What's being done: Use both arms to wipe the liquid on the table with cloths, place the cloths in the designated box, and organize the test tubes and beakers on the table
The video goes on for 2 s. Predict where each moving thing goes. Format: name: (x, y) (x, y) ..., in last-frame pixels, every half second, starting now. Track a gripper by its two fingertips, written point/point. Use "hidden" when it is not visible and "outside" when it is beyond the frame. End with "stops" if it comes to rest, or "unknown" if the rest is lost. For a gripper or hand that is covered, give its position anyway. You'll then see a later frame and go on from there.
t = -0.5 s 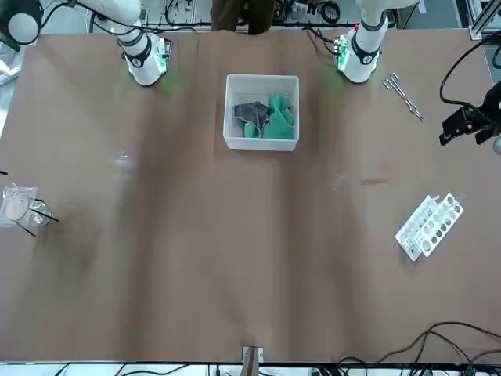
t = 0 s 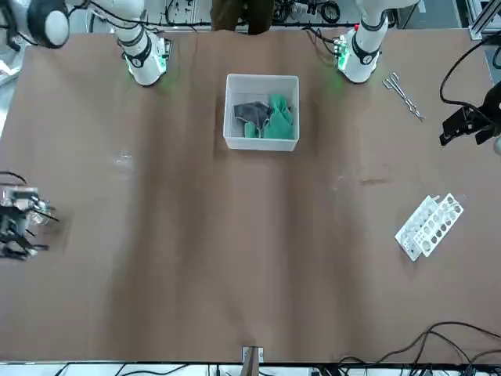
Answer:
left gripper: (53, 209)/(49, 248) (105, 238)/(92, 273) (107, 218)/(80, 242) (81, 188)/(49, 205) (60, 164)/(25, 175)

